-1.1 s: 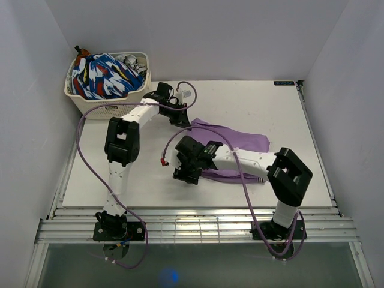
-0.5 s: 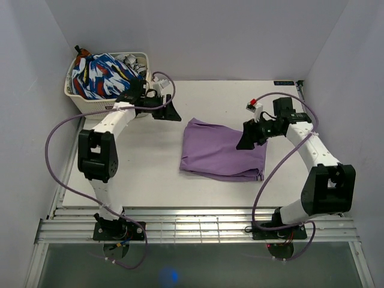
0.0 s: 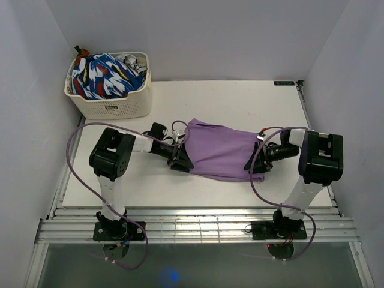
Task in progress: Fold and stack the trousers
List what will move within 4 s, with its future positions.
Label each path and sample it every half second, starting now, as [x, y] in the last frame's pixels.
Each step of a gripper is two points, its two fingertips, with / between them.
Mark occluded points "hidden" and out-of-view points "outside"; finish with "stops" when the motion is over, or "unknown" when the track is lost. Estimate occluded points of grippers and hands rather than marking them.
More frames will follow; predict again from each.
purple folded trousers: [223, 151] [232, 149] [236, 148] [243, 139] [259, 118] [273, 99] stops
robot's left gripper: [189, 170]/[193, 166] [186, 147]/[193, 146] [153, 120]/[168, 121] [145, 126]/[160, 124] [142, 128]/[158, 125] [140, 132]/[156, 130] [135, 122]/[151, 121] [132, 142]/[148, 144] [130, 149]/[147, 153]
robot's right gripper: [244, 169]/[249, 173] [258, 151]/[268, 151] [221, 157]/[236, 151] [237, 151]/[248, 149] [263, 121]/[274, 119] [261, 109]/[273, 104] [259, 91]/[274, 83] [261, 127]/[279, 116] [263, 161]/[281, 152]

